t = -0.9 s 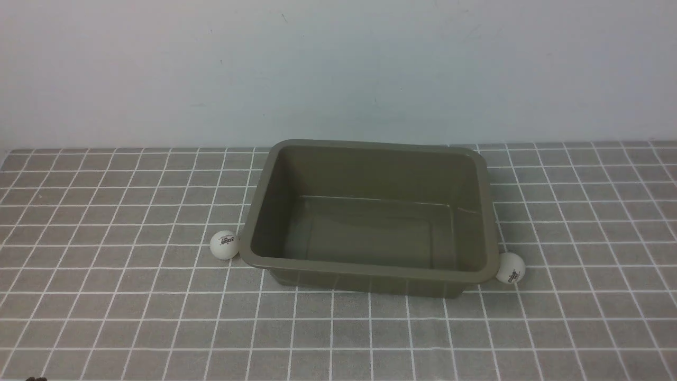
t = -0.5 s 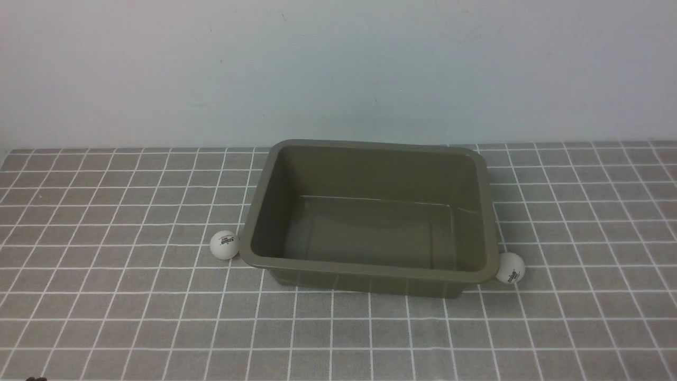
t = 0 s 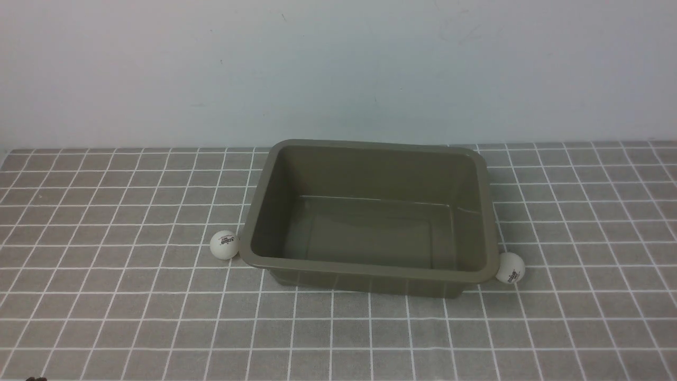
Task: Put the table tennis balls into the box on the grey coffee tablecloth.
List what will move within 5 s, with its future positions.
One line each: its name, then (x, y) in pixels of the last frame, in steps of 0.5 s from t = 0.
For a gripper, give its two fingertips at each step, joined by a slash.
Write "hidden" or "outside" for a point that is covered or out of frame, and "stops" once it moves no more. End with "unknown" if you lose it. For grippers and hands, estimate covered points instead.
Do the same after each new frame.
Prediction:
white table tennis ball: (224, 244) (224, 244) (224, 244) (224, 244) (223, 244) (216, 243) (197, 192) (274, 221) (299, 237) stops
white table tennis ball: (510, 268) (510, 268) (510, 268) (510, 268) (510, 268) (510, 268) (510, 268) (510, 268) (518, 266) (476, 254) (421, 238)
robot's left gripper: outside outside outside (160, 237)/(160, 237) (206, 215)/(216, 217) (209, 244)/(243, 248) (175, 192)/(202, 194) (279, 191)/(310, 197) (237, 118)/(243, 119) (64, 59)/(64, 59) (94, 135)/(94, 135)
robot's right gripper: outside outside outside outside outside outside (614, 224)/(617, 224) (515, 258)/(549, 250) (500, 265)/(526, 263) (470, 169)/(498, 166) (467, 119)/(505, 112)

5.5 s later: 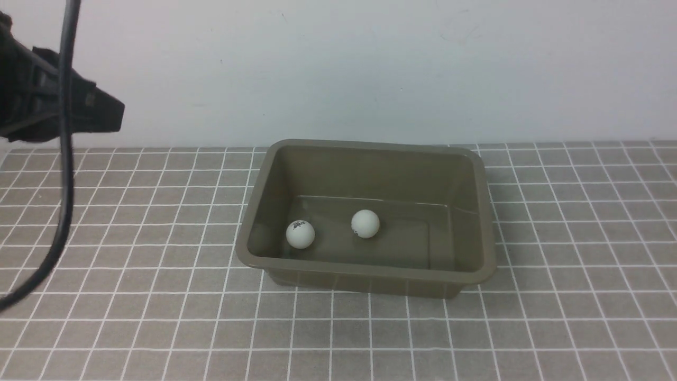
white table tennis ball: (365, 223) (350, 219) (349, 225) (350, 244) (353, 256) (354, 247) (353, 239) (351, 237) (350, 240) (349, 243) (349, 250)
robot's left gripper: (110, 114)/(110, 114) (17, 175)/(17, 175) outside outside outside outside stops

